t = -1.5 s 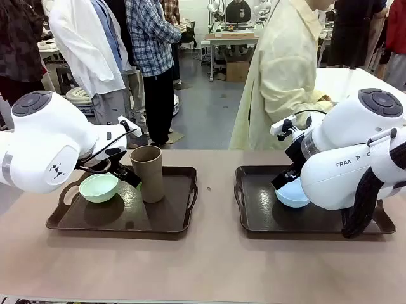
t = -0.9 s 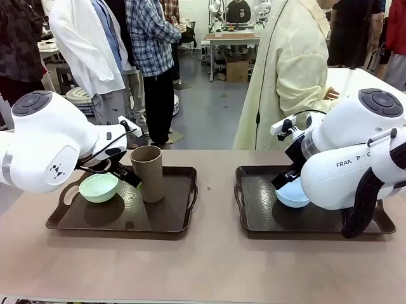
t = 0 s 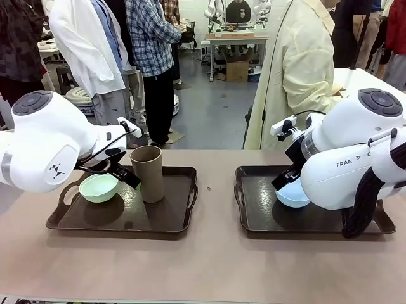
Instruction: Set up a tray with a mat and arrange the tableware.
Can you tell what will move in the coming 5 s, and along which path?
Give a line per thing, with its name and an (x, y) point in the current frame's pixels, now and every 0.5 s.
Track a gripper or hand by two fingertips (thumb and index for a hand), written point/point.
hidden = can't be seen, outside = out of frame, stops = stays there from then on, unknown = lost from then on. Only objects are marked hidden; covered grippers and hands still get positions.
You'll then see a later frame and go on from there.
blue-green cloth mat: hidden hidden hidden hidden (370, 100) (358, 88) (338, 94) (299, 100) (249, 103) (209, 108) (179, 116)
hand on the left: (340, 91)/(346, 91) outside outside outside (360, 84)/(366, 89) (350, 79)/(356, 83) (336, 84)/(341, 88) (290, 94)/(293, 102) (235, 93)/(233, 101) (200, 96)/(199, 101) (175, 103)/(175, 107)
hand on the right: outside outside outside outside (379, 99)/(381, 104) (367, 89)/(371, 94) (339, 91)/(344, 100) (309, 92)/(311, 97) (265, 96)/(266, 103) (226, 105)/(224, 112) (194, 115)/(192, 122)
robot's left gripper: (137, 186)/(117, 173) (118, 187)/(91, 177) (111, 176)/(80, 168) (106, 154)/(79, 159) (71, 117)/(60, 142) (55, 143)/(48, 170) (58, 140)/(49, 166) stops
robot's right gripper: (297, 172)/(275, 186) (309, 186)/(281, 196) (337, 199)/(299, 210) (360, 162)/(323, 159) outside outside outside stops

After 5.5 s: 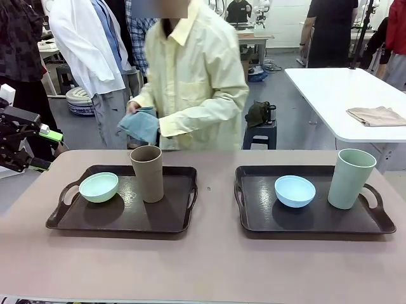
blue-green cloth mat: (139, 125) (129, 128) (136, 129) (138, 130) (141, 127) (143, 119) (143, 108) (141, 111) (150, 123) (147, 125) (145, 126)
hand on the left: (134, 112)/(131, 116) (116, 116)/(112, 120) (120, 118)/(114, 124) (119, 120)/(114, 125) (125, 113)/(118, 118) (132, 100)/(127, 105) (139, 83)/(138, 87) (140, 92)/(143, 97) (142, 94)/(140, 101) (144, 98)/(141, 104) (146, 99)/(140, 105)
hand on the right: (156, 124)/(155, 131) (154, 122)/(153, 129) (162, 121)/(162, 128) (162, 120)/(163, 127) (167, 119)/(168, 126) (166, 112)/(165, 123) (159, 96)/(155, 117) (147, 94)/(145, 98) (152, 100)/(149, 106) stops
robot's left gripper: (59, 141)/(50, 167) (59, 141)/(50, 167) (59, 141)/(50, 167) (59, 141)/(50, 167) (59, 141)/(50, 167) (63, 139)/(51, 164) (69, 122)/(45, 140) (49, 133)/(12, 140) (41, 131)/outside (41, 131)/outside (66, 133)/(30, 137)
robot's right gripper: outside outside outside outside outside outside (359, 154)/(342, 142) (287, 124)/(273, 119) (236, 147)/(223, 154) (236, 147)/(223, 154) (217, 144)/(207, 156)

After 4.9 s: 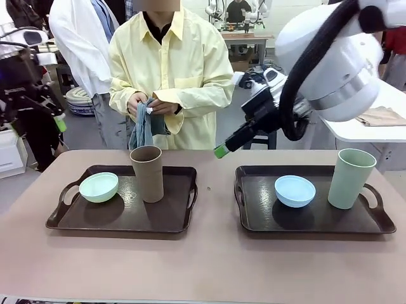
blue-green cloth mat: (145, 127) (145, 124) (142, 123) (130, 110) (122, 92) (126, 87) (141, 97) (149, 101) (151, 105) (152, 108) (154, 113)
hand on the left: (146, 99)/(141, 106) (144, 95)/(138, 101) (118, 81)/(110, 84) (106, 56)/(100, 59) (112, 35)/(106, 35) (126, 41)/(117, 41) (139, 54)/(135, 58) (146, 60)/(144, 66) (146, 68)/(144, 74) (145, 73)/(144, 79) (144, 76)/(142, 82)
hand on the right: (154, 99)/(148, 106) (159, 98)/(153, 102) (183, 108)/(181, 114) (187, 111)/(184, 118) (180, 113)/(178, 121) (163, 72)/(158, 77) (155, 66)/(152, 70) (154, 65)/(151, 70) (155, 71)/(151, 75) (155, 74)/(151, 78) (154, 77)/(149, 80)
robot's left gripper: (61, 132)/(23, 136) (69, 148)/(39, 151) (79, 162)/(51, 166) (79, 163)/(51, 166) (84, 170)/(56, 170) (83, 178)/(57, 174) (84, 183)/(57, 179) (87, 186)/(61, 183) (98, 187)/(72, 187) (91, 191)/(88, 191) (94, 192)/(85, 192)
robot's right gripper: (226, 145)/(215, 155) (194, 151)/(185, 169) (181, 157)/(173, 176) (181, 157)/(172, 176) (171, 162)/(166, 182) (163, 169)/(157, 188) (155, 168)/(149, 186) (147, 170)/(141, 188) (146, 172)/(141, 189) (142, 177)/(140, 185) (140, 181)/(140, 183)

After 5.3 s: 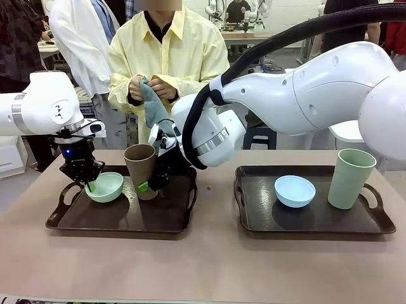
light green bowl: (104, 187) (95, 163) (86, 140) (72, 113) stops
tall brown cup: (142, 171) (138, 143) (134, 115) (134, 106) stops
blue-green cloth mat: (155, 117) (153, 120) (150, 123) (150, 108) (146, 106) (137, 138) (127, 174) (121, 203) (124, 208) stops
hand on the left: (143, 79)/(141, 84) (127, 79)/(124, 87) (110, 80)/(108, 89) (85, 54)/(91, 60) (74, 53)/(80, 59) (61, 101)/(68, 110) (44, 159)/(38, 170) (36, 194)/(17, 204) (77, 165)/(69, 170) (87, 155)/(81, 160) outside
hand on the right: (154, 80)/(147, 84) outside outside outside outside (190, 134)/(186, 143) (188, 163)/(188, 175) (189, 197)/(194, 212) (197, 173)/(203, 181) (205, 158)/(204, 163) outside
robot's left gripper: (91, 190)/(89, 190) (90, 188)/(89, 188) (71, 148)/(70, 148) (55, 118)/(53, 118) stops
robot's right gripper: (144, 173)/(140, 188) (144, 170)/(140, 185) (139, 119)/(132, 137) (140, 111)/(133, 130) stops

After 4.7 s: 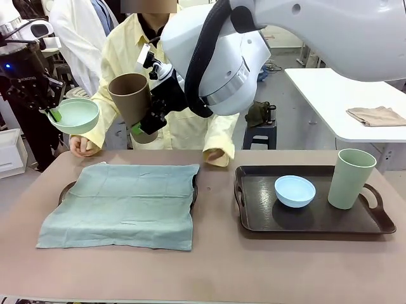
light green bowl: (74, 116) (74, 116) (76, 120) (85, 142) (90, 165) (93, 176) (100, 174) (107, 181) (108, 184) stops
tall brown cup: (134, 108) (134, 108) (134, 112) (136, 135) (143, 156) (146, 163) (149, 168) (150, 172) (150, 175) stops
robot's left gripper: (57, 120)/(55, 120) (57, 120)/(55, 120) (57, 121)/(55, 121) (70, 150)/(69, 151) (76, 180)/(75, 180) (77, 180)/(76, 181) (86, 179)/(85, 179) (94, 185)/(93, 186) (99, 186)/(88, 188) (104, 184)/(80, 188) (94, 181)/(70, 185)
robot's right gripper: (140, 111)/(133, 130) (140, 111)/(133, 130) (140, 112)/(133, 131) (139, 141)/(132, 157) (147, 165)/(141, 180) (147, 164)/(141, 179) (150, 171)/(145, 186) (150, 173)/(145, 189) (152, 177)/(147, 193) (155, 178)/(150, 195) (181, 184)/(173, 201)

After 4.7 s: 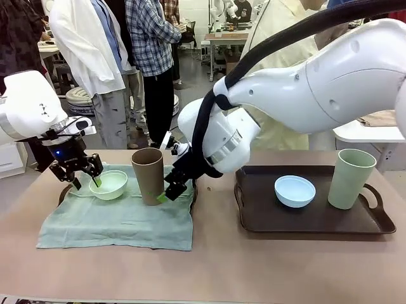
beige cloth mat: (378, 117) (378, 117) (378, 117) hidden hidden (395, 79) (374, 95) (339, 105) (311, 113) (283, 121) (286, 127)
hand on the left: outside outside outside outside outside (396, 78)/(401, 83) (374, 93)/(378, 99) (330, 103)/(329, 111) (298, 106)/(297, 115) (265, 110)/(265, 118) (264, 114)/(264, 123)
hand on the right: outside outside outside outside outside (387, 74)/(395, 75) (372, 89)/(381, 91) (340, 97)/(348, 99) (322, 103)/(326, 109) (303, 110)/(305, 118) (308, 114)/(309, 123)
robot's left gripper: (98, 186)/(80, 189) (89, 179)/(64, 180) (77, 168)/(51, 163) (73, 151)/(44, 146) (69, 138)/(38, 135) (70, 142)/(39, 138) (70, 142)/(39, 138) (70, 142)/(39, 138) (73, 142)/(42, 139) (92, 132)/(63, 137) (99, 123)/(74, 135)
robot's right gripper: (165, 182)/(159, 199) (191, 178)/(181, 194) (228, 158)/(208, 170) (238, 143)/(209, 156) (232, 133)/(202, 146) (232, 133)/(202, 147) (232, 133)/(202, 147) (232, 133)/(202, 147) (251, 125)/(220, 137) (358, 93)/(317, 97) outside

